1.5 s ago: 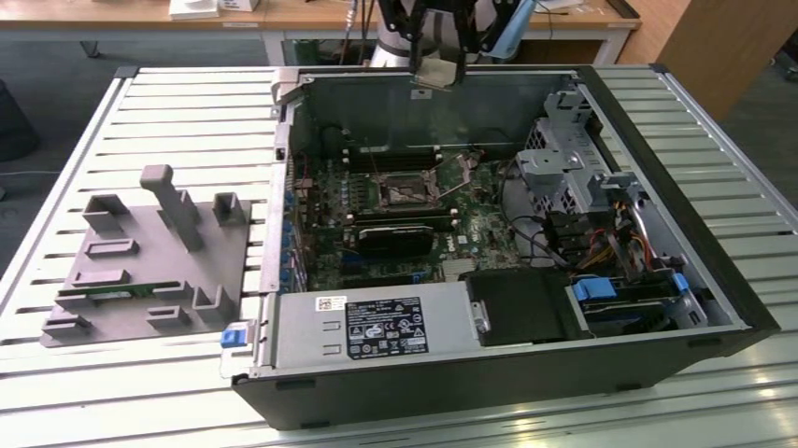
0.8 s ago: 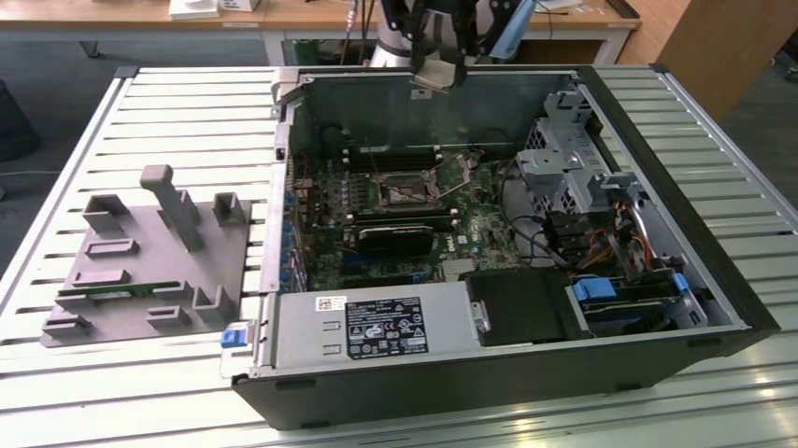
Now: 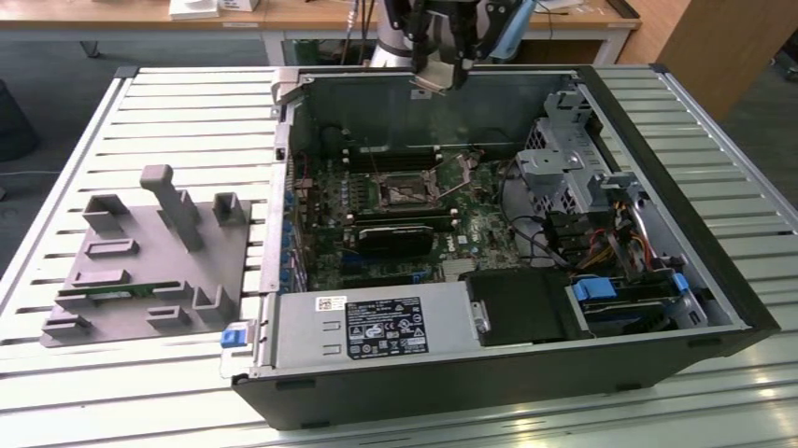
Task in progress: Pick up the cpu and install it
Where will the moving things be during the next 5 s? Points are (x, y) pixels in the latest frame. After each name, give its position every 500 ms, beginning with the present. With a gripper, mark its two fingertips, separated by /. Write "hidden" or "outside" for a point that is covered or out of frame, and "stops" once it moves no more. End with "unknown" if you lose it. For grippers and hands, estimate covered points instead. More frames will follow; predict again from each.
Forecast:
square silver CPU: (435, 77) (435, 78) (435, 79) (435, 79) (435, 80) (435, 82) (435, 85) (435, 90) (433, 93) (431, 96) (428, 98)
gripper: (455, 95)/(421, 81) (454, 96)/(422, 82) (454, 98)/(423, 82) (453, 100)/(424, 82) (452, 101)/(425, 83) (451, 102)/(427, 83) (449, 106)/(428, 86) (447, 110)/(428, 89) (445, 113)/(428, 92) (441, 116)/(425, 94) (438, 118)/(422, 97)

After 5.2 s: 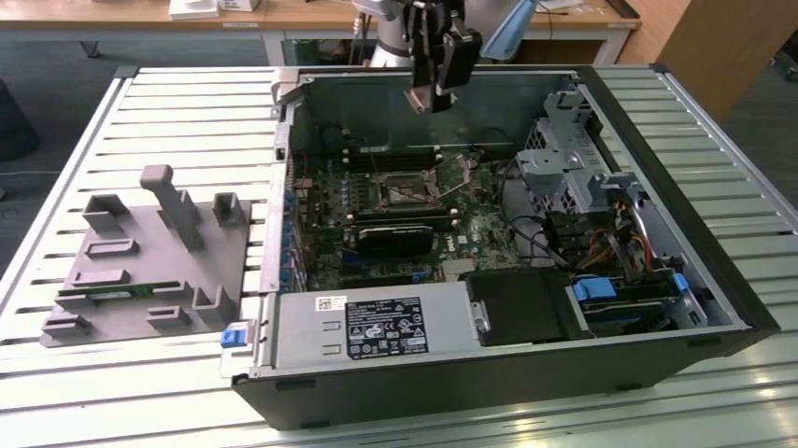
square silver CPU: (428, 100) (426, 106) (424, 113) (422, 119) (421, 124) (419, 128) (418, 130) (418, 133) stops
gripper: (437, 119)/(422, 98) (436, 123)/(421, 102) (433, 132)/(418, 110) (431, 138)/(417, 117) (428, 143)/(416, 121) (426, 147)/(415, 125) (426, 150)/(414, 128) (425, 152)/(414, 130) stops

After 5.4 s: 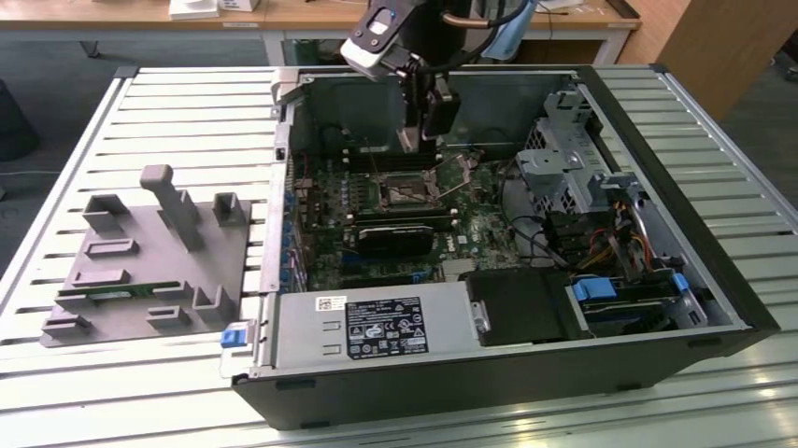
square silver CPU: (418, 139) (417, 140) (416, 142) (415, 144) (414, 145) (414, 146) (414, 148) (413, 151) (413, 154) stops
gripper: (424, 159)/(414, 137) (424, 160)/(414, 138) (422, 162)/(414, 140) (421, 163)/(414, 141) (420, 164)/(413, 141) (419, 165)/(412, 142) (419, 167)/(412, 144) (418, 170)/(412, 147) (417, 172)/(411, 150) stops

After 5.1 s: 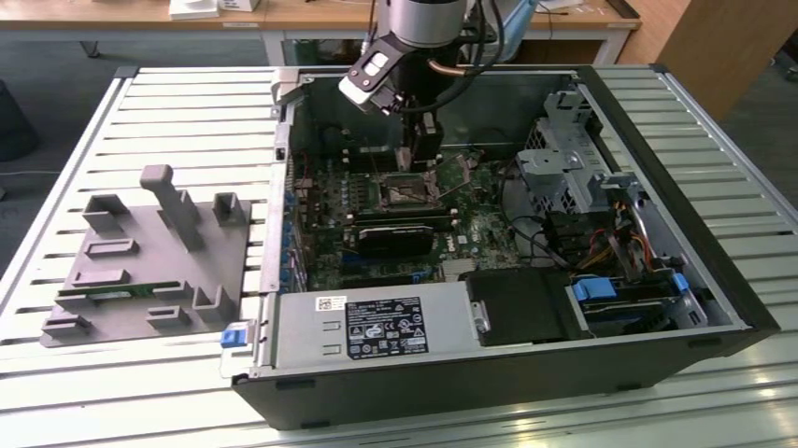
square silver CPU: (413, 158) (412, 160) (411, 163) (411, 166) (410, 168) (408, 171) (407, 173) (407, 175) (407, 179) stops
gripper: (417, 178)/(411, 156) (416, 180)/(410, 158) (415, 183)/(410, 161) (415, 185)/(409, 164) (414, 188)/(409, 166) (412, 190)/(407, 168) (411, 191)/(405, 170) (410, 194)/(405, 173) (408, 198)/(403, 176) stops

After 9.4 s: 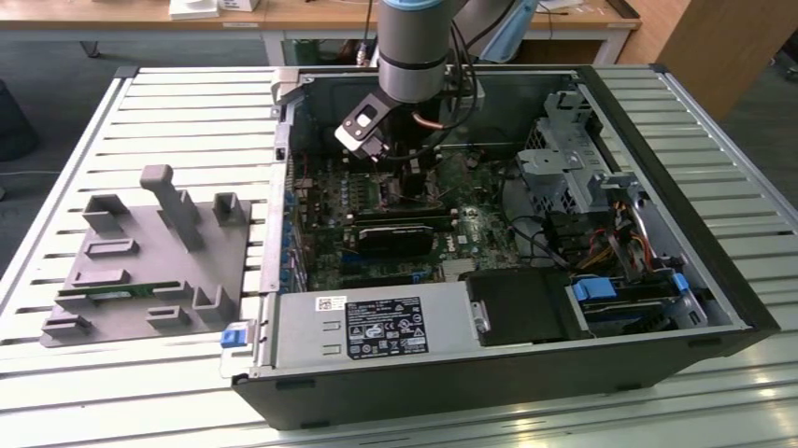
gripper: (406, 208)/(401, 184) (407, 207)/(401, 182) (406, 204)/(402, 183) (405, 199)/(403, 188) (404, 193)/(404, 192) stops

